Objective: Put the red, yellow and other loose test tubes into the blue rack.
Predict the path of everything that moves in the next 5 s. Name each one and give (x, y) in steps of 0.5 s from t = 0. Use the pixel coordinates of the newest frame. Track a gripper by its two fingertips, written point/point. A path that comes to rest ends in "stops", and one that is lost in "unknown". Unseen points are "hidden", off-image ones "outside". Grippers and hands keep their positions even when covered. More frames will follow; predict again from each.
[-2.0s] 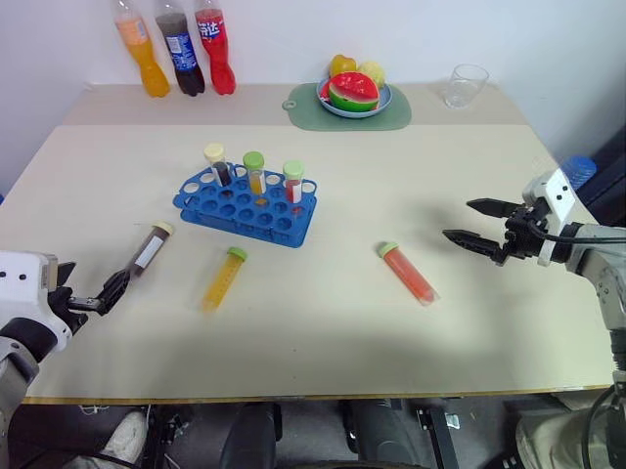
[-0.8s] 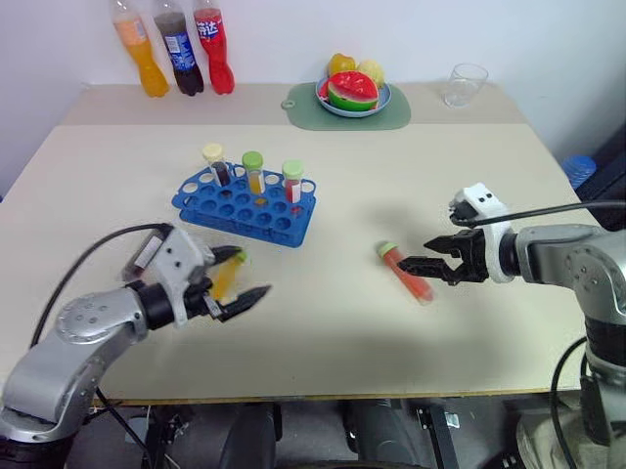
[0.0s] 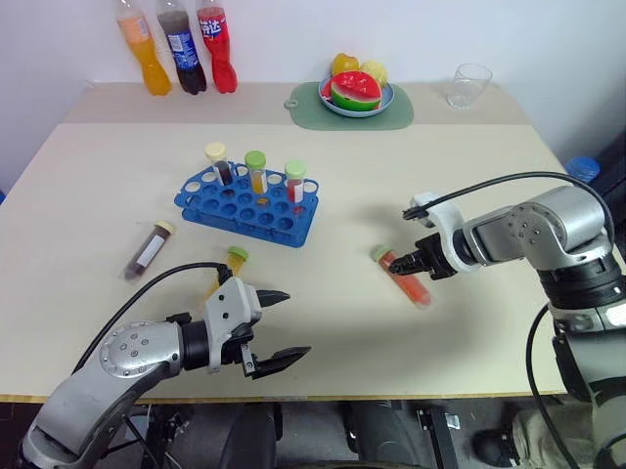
red test tube with green cap: (403, 277) (317, 197) (276, 195) (271, 199) (272, 198) (272, 198) (272, 198) (271, 198) (273, 201) (275, 208) (276, 212)
left gripper: (291, 296)/(311, 348) (214, 236)/(253, 258) (189, 234)/(231, 247) (194, 238)/(236, 253) (198, 240)/(239, 256) stops
right gripper: (410, 257)/(389, 269) (325, 183)/(308, 196) (282, 178)/(265, 189) (277, 182)/(258, 197) (287, 176)/(252, 208) (286, 182)/(253, 209) (283, 191)/(253, 218) (279, 195)/(259, 209) (279, 200)/(263, 208) (281, 206)/(266, 215) (285, 211)/(271, 225)

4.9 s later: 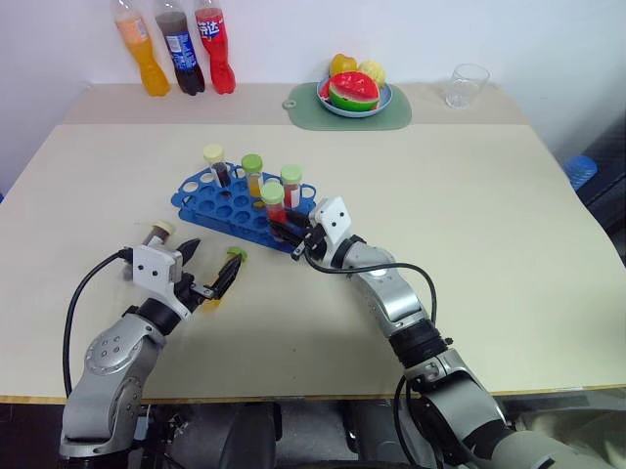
red test tube with green cap: (276, 212) (277, 214) (278, 217) (278, 218) (289, 217) stops
yellow test tube with green cap: (223, 279) (223, 279) (223, 279) (215, 277) (192, 183) (229, 169) (246, 183) (248, 187) (248, 201) stops
left gripper: (201, 239)/(242, 254) (206, 253)/(241, 264) (212, 266)/(241, 274) (207, 270)/(230, 276) (177, 173)/(205, 176) (216, 159)/(240, 159) (234, 172)/(258, 172) (236, 178)/(259, 179) (210, 165)/(251, 169) (125, 185)/(173, 194) (139, 228)/(169, 237)
right gripper: (282, 209)/(267, 220) (297, 217)/(285, 244) (312, 224)/(304, 268) (320, 229)/(314, 282) (326, 234)/(313, 278) (329, 227)/(311, 268) (330, 228)/(312, 270) (329, 228)/(311, 270) (328, 228)/(310, 270) (328, 235)/(319, 283) (318, 243)/(315, 297)

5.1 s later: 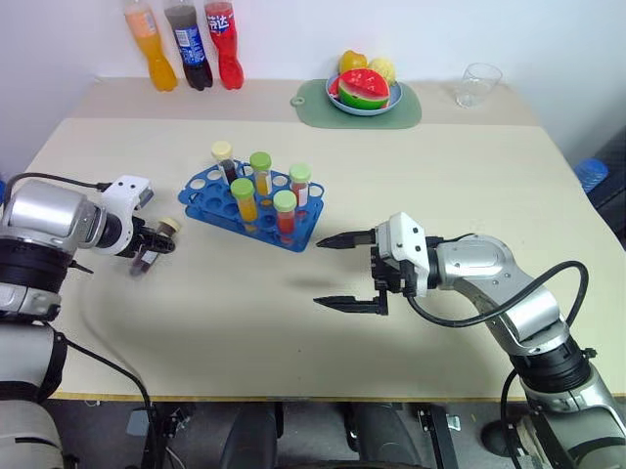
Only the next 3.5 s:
dark test tube with cream cap: (155, 246) (122, 211) (89, 176) (206, 159) (186, 151) (202, 177) (210, 180) (212, 185)
left gripper: (147, 237)/(173, 246) (114, 203)/(138, 208) (81, 169)/(104, 170) (195, 150)/(216, 149) (171, 143)/(197, 138) (191, 167)/(210, 164) (197, 170)/(219, 168) (199, 176)/(221, 174)
right gripper: (316, 244)/(313, 300) (315, 245)/(312, 301) (315, 246)/(310, 302) (314, 248)/(299, 294) (315, 245)/(300, 291) stops

